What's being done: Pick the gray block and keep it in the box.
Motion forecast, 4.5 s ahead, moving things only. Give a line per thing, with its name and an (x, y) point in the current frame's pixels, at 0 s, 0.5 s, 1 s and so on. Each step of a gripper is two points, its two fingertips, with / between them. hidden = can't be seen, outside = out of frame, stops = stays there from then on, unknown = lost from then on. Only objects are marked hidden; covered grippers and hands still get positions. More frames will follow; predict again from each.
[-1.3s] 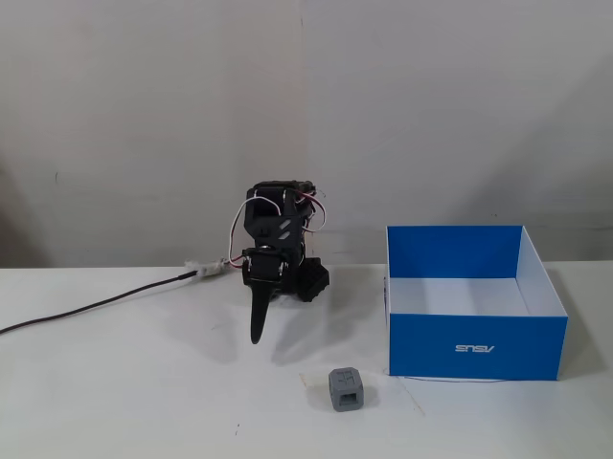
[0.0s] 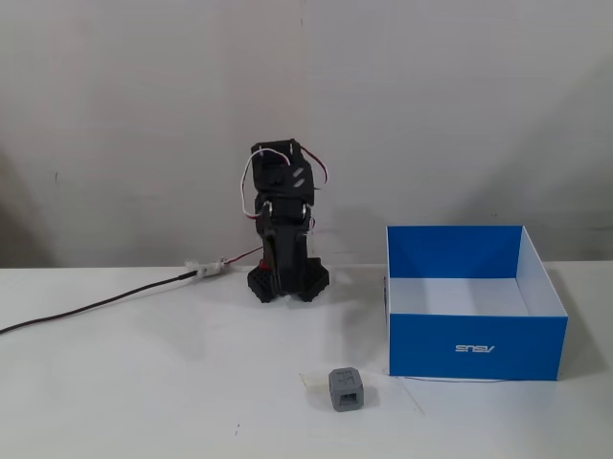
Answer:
gray block: (346, 389) (346, 389) (345, 387) (332, 366) (383, 275) (434, 279) (436, 320) (426, 327) stops
gripper: (290, 296)/(290, 296) (342, 325)/(350, 329) (351, 381)/(361, 399) (336, 383)/(339, 392) (367, 262)/(373, 262) (448, 203)/(461, 197) (433, 234)/(452, 229) (315, 313)/(315, 313) (259, 337)/(259, 337) (274, 342)/(274, 342)

